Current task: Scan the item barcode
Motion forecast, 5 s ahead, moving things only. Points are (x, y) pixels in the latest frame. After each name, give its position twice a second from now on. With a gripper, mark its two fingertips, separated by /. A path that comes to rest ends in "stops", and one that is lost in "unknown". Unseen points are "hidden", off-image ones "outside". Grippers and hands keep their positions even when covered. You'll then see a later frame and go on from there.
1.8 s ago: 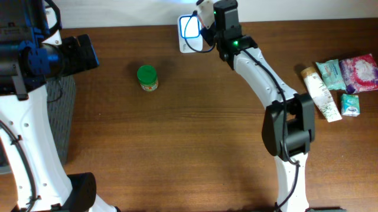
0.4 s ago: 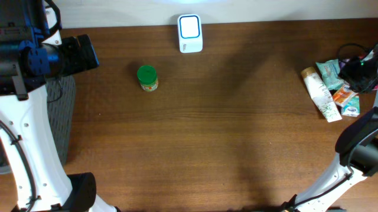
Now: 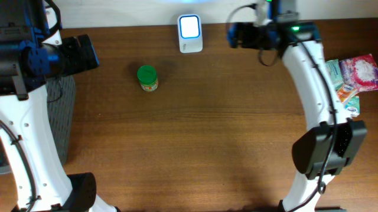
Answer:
green-lidded jar: (148, 78) (148, 78) (148, 78) (148, 78) (148, 78) (169, 81) (204, 87) (204, 87) (205, 90) (209, 97) (207, 97)
right gripper: (230, 42)/(230, 28) (139, 78)/(155, 71) (141, 84)/(151, 72) (139, 84)/(153, 73) (140, 83)/(153, 73) (161, 85)/(175, 77) (194, 88)/(213, 84) (206, 92)/(203, 77) (213, 96)/(199, 77) (217, 100)/(200, 88) (223, 92)/(189, 90)

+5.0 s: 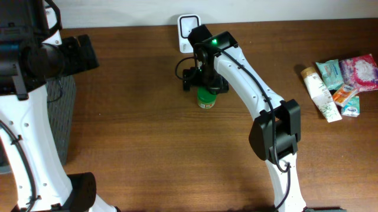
green-lidded jar: (207, 97) (207, 97) (207, 97) (208, 97) hidden hidden hidden (377, 100) (372, 100) (370, 100) hidden
right gripper: (223, 92)/(189, 90) (224, 96)/(190, 88) (220, 96)/(196, 91) (207, 70)/(196, 73) (206, 32)/(207, 45) (243, 31)/(243, 45) (302, 43)/(306, 56) outside outside outside (285, 138)/(297, 116)

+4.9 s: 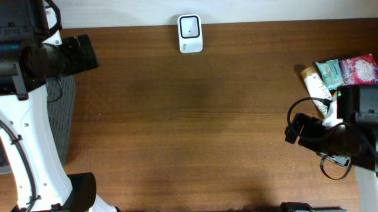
left gripper: (86, 39)/(94, 65) (86, 39)/(94, 65) (86, 39)/(94, 65) (86, 39)/(94, 65) (86, 39)/(94, 65) (86, 39)/(94, 65) (86, 39)/(94, 65) (85, 41)/(94, 69) (84, 61)/(98, 83) (83, 92)/(107, 101) (82, 122)/(115, 120)
right gripper: (288, 140)/(297, 116) (273, 131)/(298, 115) (261, 125)/(298, 116) (258, 131)/(295, 122) (259, 129)/(295, 123) (269, 125)/(305, 125) stops

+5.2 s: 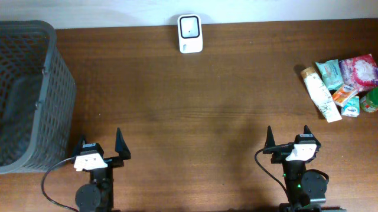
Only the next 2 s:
left gripper: (82, 134)/(119, 128) (89, 135)/(124, 131) stops

